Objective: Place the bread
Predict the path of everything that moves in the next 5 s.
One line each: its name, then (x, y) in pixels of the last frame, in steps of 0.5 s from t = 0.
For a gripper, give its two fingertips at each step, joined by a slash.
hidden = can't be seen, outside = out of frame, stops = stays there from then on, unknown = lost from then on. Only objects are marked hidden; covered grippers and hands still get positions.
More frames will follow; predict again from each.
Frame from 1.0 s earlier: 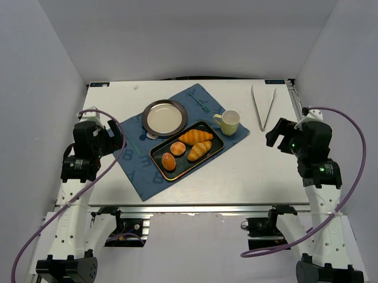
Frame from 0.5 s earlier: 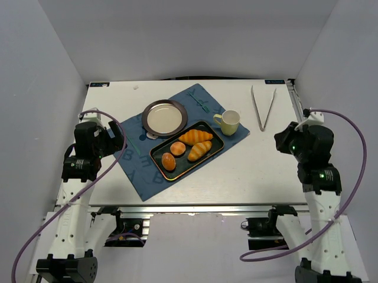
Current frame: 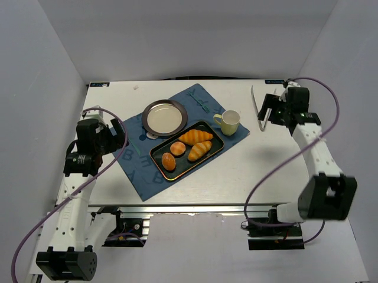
metal tongs: (263, 108) (263, 108) (263, 108) (263, 108) (263, 108) (265, 101) (248, 117) (232, 133) (200, 163) (188, 168) (183, 168)
robot's left gripper: (107, 143)/(126, 137) (111, 137)/(130, 132) (113, 141)/(131, 136) (115, 142)/(133, 137) (116, 142)/(134, 137) (116, 144)/(134, 138) (114, 148)/(133, 142) (106, 145)/(126, 139) (104, 147)/(124, 140) stops
robot's right gripper: (259, 115)/(277, 119) (254, 112)/(269, 113) (257, 114)/(272, 116) (256, 116)/(271, 118) (258, 113)/(267, 114) (267, 101)/(276, 103) (288, 79)/(299, 81) (251, 116)/(260, 115) (202, 171)/(209, 166) (189, 173)/(197, 169) (182, 174)/(190, 170)

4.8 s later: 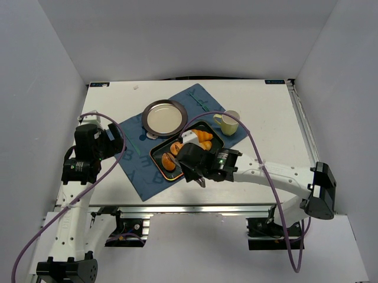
metal tongs: (184, 166) (182, 170) (179, 169) (173, 142) (173, 122) (169, 126) (166, 126) (169, 117) (228, 103) (268, 94) (267, 99)
oval bread roll: (168, 162) (168, 161) (165, 156) (154, 126) (160, 111) (159, 121) (157, 124) stops
robot's right gripper: (185, 173)/(193, 169) (180, 177)/(190, 172) (182, 179)/(187, 177) (174, 148)/(179, 146) (174, 128)/(178, 126) (171, 134)/(175, 132) (167, 134)/(177, 130) (169, 124)/(179, 120) (220, 113)/(232, 113) (267, 95)/(279, 98) (260, 104)/(270, 106)

